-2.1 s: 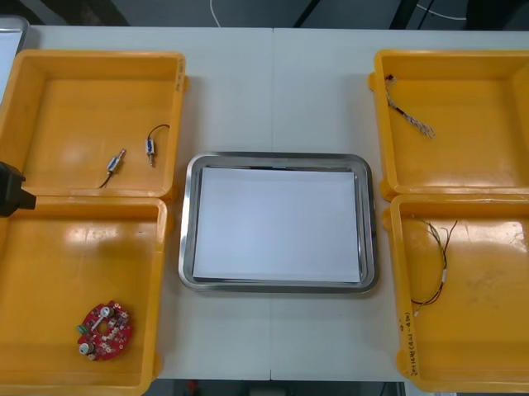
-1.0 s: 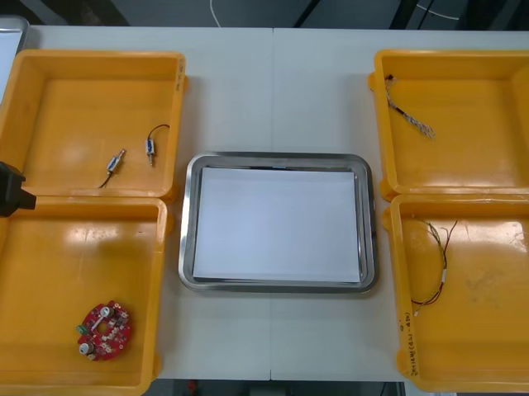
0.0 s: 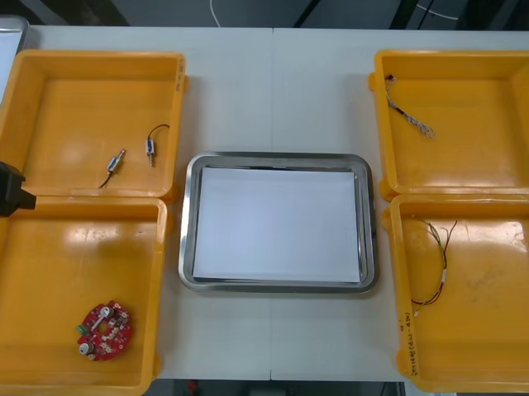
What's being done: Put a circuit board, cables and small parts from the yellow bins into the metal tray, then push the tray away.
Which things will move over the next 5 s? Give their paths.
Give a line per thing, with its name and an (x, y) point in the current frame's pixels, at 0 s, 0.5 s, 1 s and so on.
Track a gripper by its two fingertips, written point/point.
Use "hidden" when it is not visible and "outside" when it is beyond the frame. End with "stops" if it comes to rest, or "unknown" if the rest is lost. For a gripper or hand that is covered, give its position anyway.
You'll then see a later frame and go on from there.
robot's left gripper: (31, 205)/outside (31, 205)/outside (37, 209)/(5, 210) (41, 211)/(8, 212) (44, 222)/(12, 222) (65, 249)/(34, 248) (89, 271)/(61, 268) (101, 291)/(74, 288) (111, 304)/(84, 299) (116, 302)/(90, 297) (115, 308)/(89, 304)
robot's right gripper: outside outside outside outside outside outside (521, 205)/outside (486, 248)/(516, 260) (462, 269)/(490, 285) (457, 282)/(487, 298) (447, 275)/(474, 291)

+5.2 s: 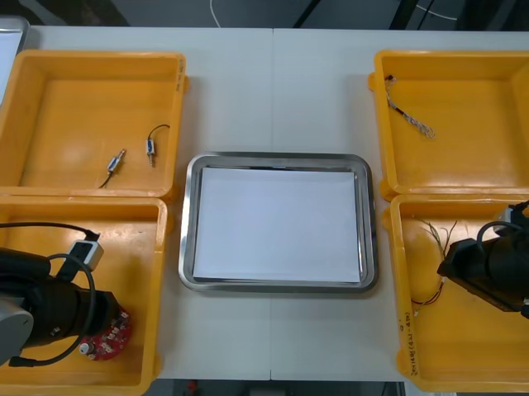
red round circuit board: (105, 331) (101, 333) (98, 335) (99, 302) (100, 269) (101, 237) (150, 234) (197, 239) (219, 246) (226, 252) (228, 254)
red, black and green cable: (440, 267) (440, 267) (440, 267) (440, 268) (440, 268) (441, 269) (469, 267) (512, 248) (527, 219) (525, 199) (519, 191)
robot's left gripper: (114, 311)/(89, 307) (108, 311)/(101, 310) (103, 313)/(95, 312) (80, 286)/(72, 285) (82, 247)/(73, 245) (115, 217)/(107, 214) (164, 214)/(156, 211) (217, 219)/(209, 216) (236, 231)/(228, 228) (238, 237)/(231, 234) (246, 240)/(227, 233)
robot's right gripper: (441, 272)/(467, 288) (435, 268)/(460, 284) (430, 271)/(454, 286) (427, 277)/(452, 291) (426, 281)/(450, 295) (438, 288)/(439, 288) (475, 293)/(475, 293) outside outside outside outside

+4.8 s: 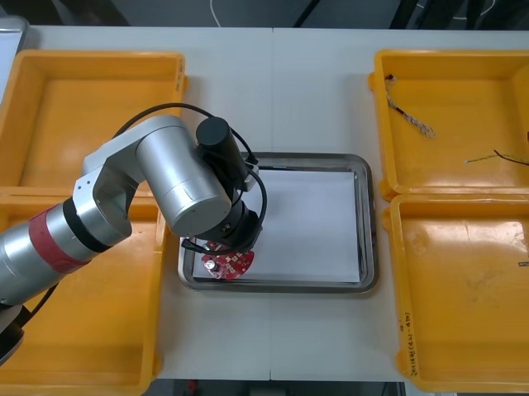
red, black and green cable: (521, 194) (515, 188) (510, 181) (494, 177) (432, 180) (381, 189) (349, 208) (331, 232) (319, 232) (317, 234) (314, 236)
robot's left gripper: (240, 238)/(233, 235) (248, 241)/(224, 232) (228, 221)/(201, 213) (190, 179)/(161, 175) (138, 150)/(109, 150) (111, 156)/(83, 152) (117, 144)/(91, 142) (127, 149)/(102, 147) (128, 160)/(104, 157) (131, 169)/(108, 165) (125, 167)/(117, 166)
robot's right gripper: outside outside outside (519, 189)/(519, 189) (449, 182)/(449, 181) (395, 190)/(395, 189) (366, 203)/(366, 203) (354, 230)/(354, 230) (337, 228)/(337, 227) (327, 240)/(331, 227) (329, 243)/(336, 218)

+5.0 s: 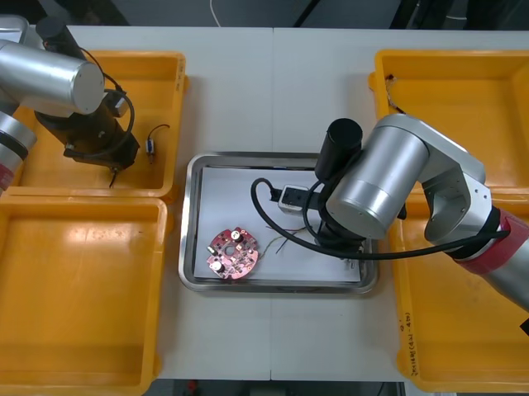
small blue and silver solenoid: (116, 163) (107, 154) (112, 147) (154, 145) (187, 168) (208, 192) (213, 203) (216, 208) stops
robot's left gripper: (125, 167)/(117, 166) (116, 156)/(108, 156) (118, 150)/(109, 149) (166, 143)/(158, 140) (202, 175)/(194, 172) (218, 191)/(210, 189) (223, 204)/(214, 201) (232, 207)/(209, 199) (223, 184)/(197, 177) (199, 142)/(171, 142) (166, 124)/(138, 128)
robot's right gripper: (329, 243)/(336, 218) (338, 214)/(350, 189) (365, 149)/(384, 125) (421, 112)/(446, 94) (476, 89)/(505, 75) (479, 95)/(506, 83) (476, 110)/(498, 95) (453, 94)/(475, 81) (430, 95)/(451, 83) (406, 109)/(426, 101) (400, 123)/(419, 116)

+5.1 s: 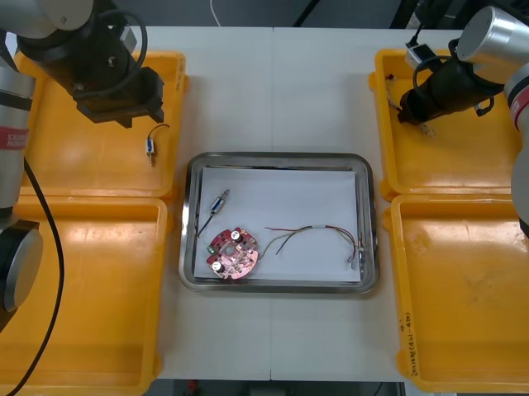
twisted black and white cable: (407, 111) (407, 111) (408, 110) (410, 109) (423, 108) (449, 106) (475, 93) (462, 88) (432, 99) (381, 120) (345, 149)
small blue and silver solenoid: (152, 145) (152, 145) (152, 145) (152, 145) (152, 145) (152, 145) (145, 145) (122, 130) (92, 111) (109, 109) (115, 110)
robot's left gripper: (160, 122)/(133, 127) (154, 119)/(128, 126) (153, 133)/(129, 141) (156, 140)/(133, 148) (158, 142)/(135, 150) (159, 144)/(137, 152) (151, 148)/(144, 150) (127, 134)/(120, 138) (95, 113)/(86, 116) (111, 106)/(101, 107) (121, 106)/(111, 107)
robot's right gripper: (399, 121)/(419, 113) (393, 120)/(412, 113) (394, 121)/(412, 114) (405, 115)/(405, 115) (424, 111)/(424, 111) (448, 109)/(449, 109) (473, 96)/(474, 96) (462, 90)/(462, 90) (433, 101)/(433, 100) (380, 115)/(380, 115) (348, 159)/(348, 159)

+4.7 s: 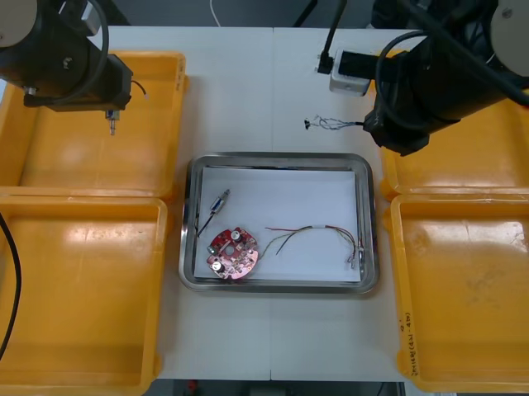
twisted black and white cable: (360, 129) (334, 163) (312, 190) (308, 188) (310, 186) (314, 182) stops
small blue and silver solenoid: (116, 108) (115, 112) (114, 115) (114, 115) (114, 116) (114, 115) (123, 118) (160, 141) (195, 166) (223, 191) (234, 195)
robot's left gripper: (120, 107)/(110, 108) (120, 106)/(110, 107) (117, 114)/(108, 115) (117, 115)/(108, 115) (117, 114)/(107, 115) (117, 114)/(108, 115) (121, 112)/(111, 112) (161, 133)/(151, 133) (202, 171)/(193, 170) (231, 189)/(222, 188) (246, 195)/(237, 194)
robot's right gripper: (366, 129)/(367, 129) (339, 173)/(339, 173) (310, 184)/(310, 183) (306, 187)/(306, 186) (318, 181)/(318, 181) (317, 195)/(320, 170) (339, 206)/(341, 179) (337, 159)/(351, 133) (396, 155)/(416, 133) (471, 168)/(497, 153) (506, 201)/outside

